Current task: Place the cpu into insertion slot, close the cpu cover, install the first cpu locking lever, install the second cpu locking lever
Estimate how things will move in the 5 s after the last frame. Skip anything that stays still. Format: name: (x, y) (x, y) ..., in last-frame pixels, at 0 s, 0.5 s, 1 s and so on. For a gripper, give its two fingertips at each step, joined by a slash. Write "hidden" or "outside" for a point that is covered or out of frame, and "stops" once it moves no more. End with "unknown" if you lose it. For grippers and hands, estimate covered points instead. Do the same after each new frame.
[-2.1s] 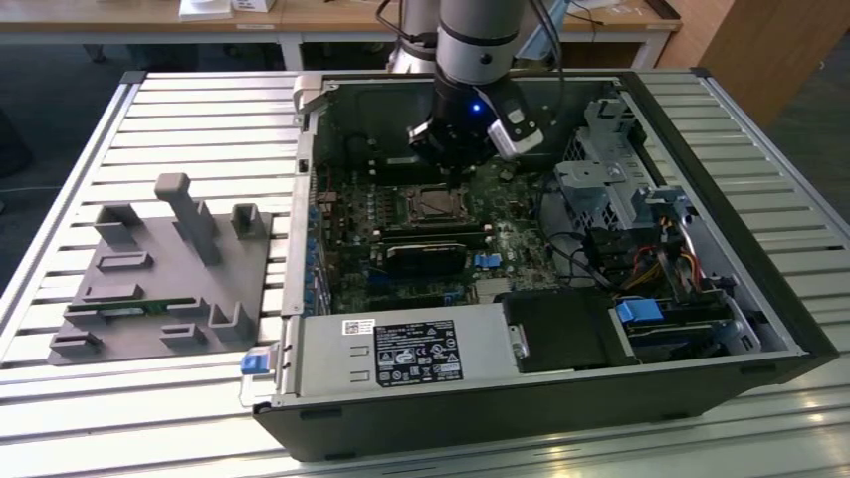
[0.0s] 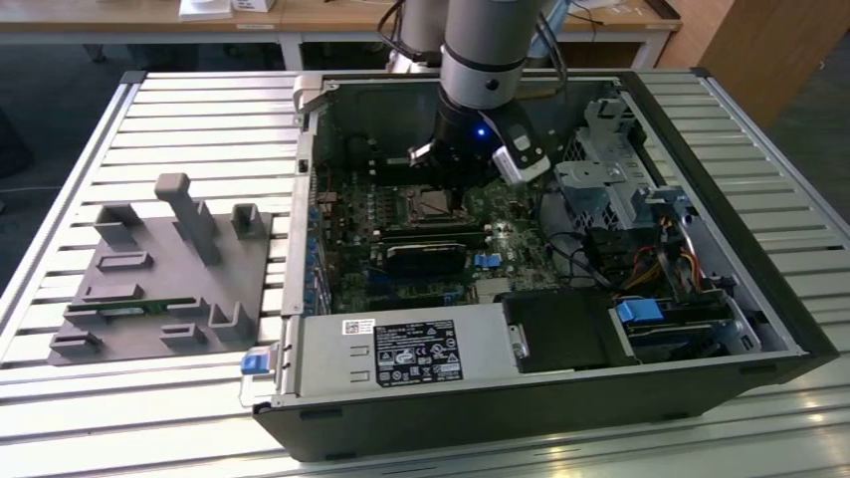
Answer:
gripper: (454, 204)/(452, 204) (451, 205)/(450, 205) (444, 208)/(443, 208) (436, 210)/(434, 210) (435, 214)/(433, 214) (434, 213)/(432, 213) (431, 216)/(430, 216) (427, 217)/(426, 217) (425, 221)/(423, 221) stops

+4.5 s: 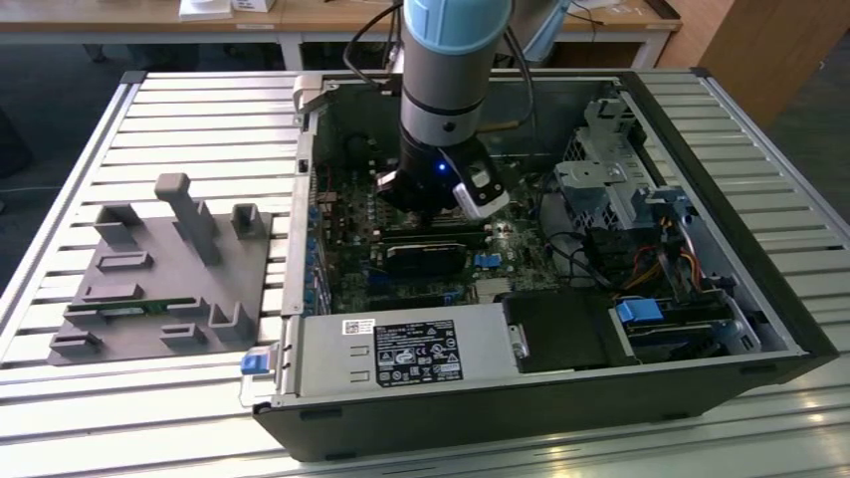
gripper: (424, 222)/(422, 222) (422, 224)/(420, 224) (419, 225)/(417, 226) (416, 226)/(415, 226) (414, 224)/(412, 224) (411, 224)/(410, 224) (410, 224)/(408, 224) stops

